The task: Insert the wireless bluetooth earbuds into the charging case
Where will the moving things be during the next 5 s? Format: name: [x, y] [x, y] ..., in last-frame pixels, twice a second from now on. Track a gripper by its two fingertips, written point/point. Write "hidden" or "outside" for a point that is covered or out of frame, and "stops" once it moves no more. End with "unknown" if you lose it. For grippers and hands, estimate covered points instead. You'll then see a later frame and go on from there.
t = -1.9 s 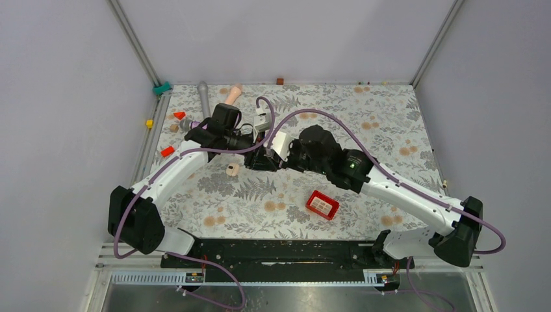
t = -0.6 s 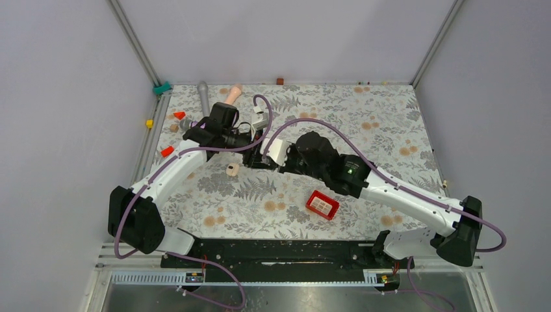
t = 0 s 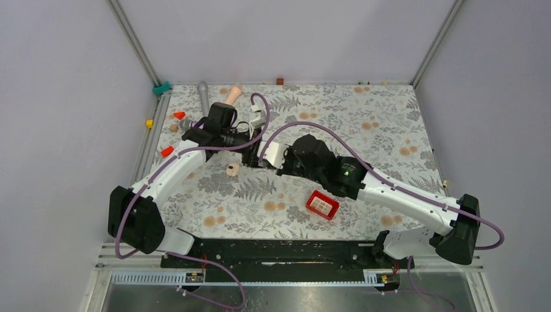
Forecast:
black charging case: hidden hidden hidden [270, 159] [269, 164] [269, 168] [269, 169] [269, 171] [263, 171] [262, 174] [261, 177]
robot's left gripper: [275, 162]/[275, 165] [273, 163]/[274, 166] [273, 160]/[274, 163] [271, 166]/[271, 171] [268, 172]/[267, 178] [269, 174]/[268, 179] [269, 174]/[268, 180] [268, 177]/[267, 182] [260, 175]/[259, 181] [255, 185]/[254, 191] [255, 184]/[255, 190]
robot's right gripper: [280, 157]/[281, 153] [278, 161]/[280, 154] [273, 166]/[279, 150] [285, 165]/[296, 135] [281, 178]/[288, 150] [275, 173]/[285, 147] [275, 173]/[285, 146] [281, 159]/[296, 134] [302, 128]/[321, 115] [306, 139]/[322, 140] [300, 143]/[316, 146]

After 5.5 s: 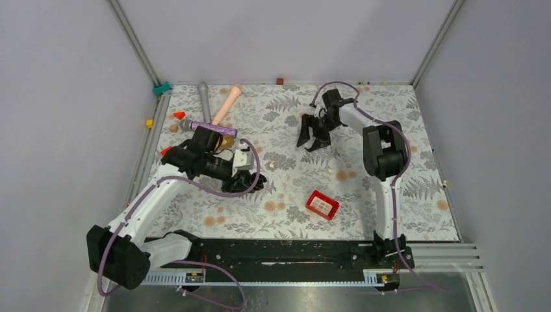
black charging case: [260, 180] [260, 180] [259, 180] [258, 180] [257, 179] [257, 179] [257, 178] [257, 178] [261, 171] [278, 156] [288, 166]
robot's left gripper: [256, 184]/[255, 190] [255, 184]/[255, 190] [255, 184]/[255, 190] [254, 184]/[253, 190] [253, 184]/[253, 190] [253, 183]/[253, 189] [253, 183]/[252, 189] [253, 183]/[253, 189] [257, 173]/[257, 179] [278, 163]/[277, 168] [286, 174]/[284, 178]
robot's right gripper: [297, 146]/[311, 150] [291, 156]/[305, 157] [303, 147]/[317, 137] [297, 155]/[304, 142] [301, 157]/[306, 145] [303, 157]/[305, 150] [303, 156]/[304, 151] [299, 150]/[301, 146] [302, 139]/[305, 136] [298, 139]/[301, 134] [288, 154]/[290, 149]

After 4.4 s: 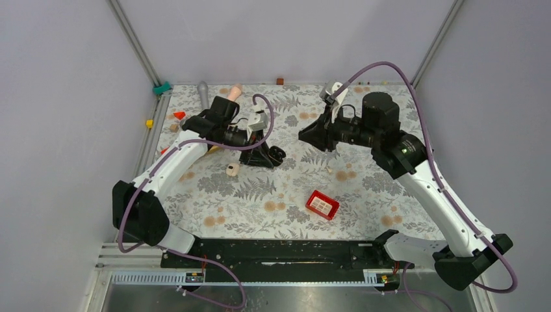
black charging case: [276, 154] [287, 165] stops
robot's left gripper: [275, 161]/[275, 166] [286, 173]/[284, 178] stops
robot's right gripper: [299, 136]/[302, 132] [289, 153]/[291, 148] [284, 159]/[285, 154] [282, 162]/[283, 157] [280, 163]/[281, 158] [280, 164]/[281, 158] [280, 170]/[282, 159] [281, 169]/[283, 159] [283, 166]/[284, 161] [281, 163]/[282, 159] [282, 164]/[284, 156]

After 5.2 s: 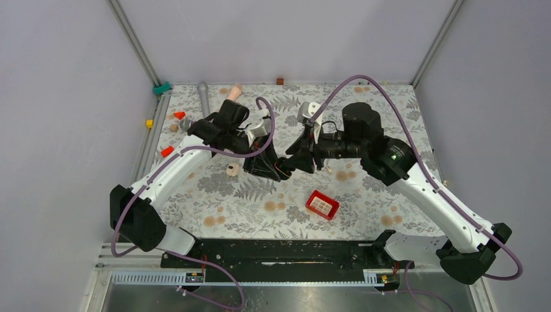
black charging case: [284, 166] [277, 171] [275, 178] stops
robot's left gripper: [285, 174]/[282, 178] [276, 172]/[274, 178] [273, 182]/[271, 188] [273, 180]/[272, 187] [274, 179]/[273, 185] [275, 180]/[273, 186] [276, 178]/[274, 184] [278, 176]/[277, 182] [278, 176]/[277, 182] [278, 176]/[277, 182] [280, 166]/[275, 192]
robot's right gripper: [283, 163]/[286, 152] [293, 155]/[306, 130] [283, 163]/[293, 144] [282, 182]/[286, 159] [285, 188]/[284, 162] [287, 199]/[279, 176] [282, 184]/[284, 160] [280, 181]/[281, 164] [278, 183]/[278, 174] [278, 183]/[278, 176] [278, 185]/[278, 178]

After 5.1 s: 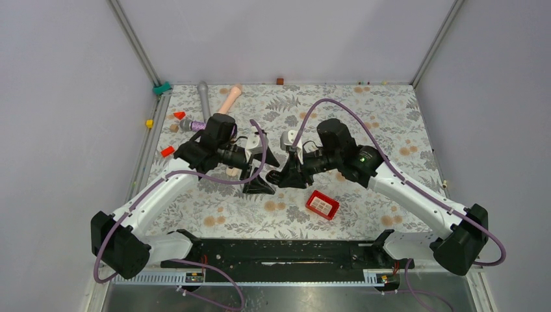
black charging case: [274, 178] [288, 154] [283, 147] [278, 139] [274, 134] [276, 141] stops
robot's left gripper: [280, 166]/[275, 192] [263, 150]/[264, 177] [237, 152]/[243, 175] [234, 158]/[243, 181] [233, 160]/[241, 182] [233, 160]/[241, 183] [229, 157]/[240, 177] [227, 144]/[231, 167] [233, 153]/[226, 174] [232, 157]/[225, 176] [234, 159]/[228, 177]
robot's right gripper: [278, 185]/[278, 178] [292, 162]/[293, 156] [322, 141]/[326, 136] [308, 139]/[311, 135] [274, 140]/[277, 137] [273, 145]/[280, 142] [275, 148]/[291, 141] [297, 137]/[315, 121] [305, 155]/[320, 135] stops

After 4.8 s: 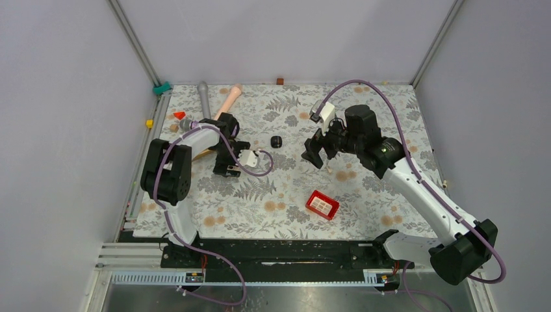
beige charging case: [232, 170] [232, 170] hidden hidden hidden [280, 161] [281, 161] [281, 160] [283, 157] [286, 153] [287, 152]
robot's left gripper: [234, 158]/[227, 177] [233, 164]/[229, 176] [237, 163]/[234, 174] [250, 150]/[250, 163] [273, 151]/[274, 165] [274, 153]/[277, 167] [274, 153]/[277, 167] [274, 154]/[277, 168] [272, 149]/[278, 173] [269, 144]/[274, 172] [274, 162]/[265, 190]
robot's right gripper: [302, 155]/[316, 134] [302, 155]/[316, 135] [303, 148]/[320, 130] [305, 134]/[322, 127] [282, 147]/[291, 145] [279, 151]/[286, 148] [276, 157]/[282, 155] [276, 159]/[281, 157] [275, 160]/[278, 158] [281, 156]/[283, 153] [297, 161]/[298, 155]

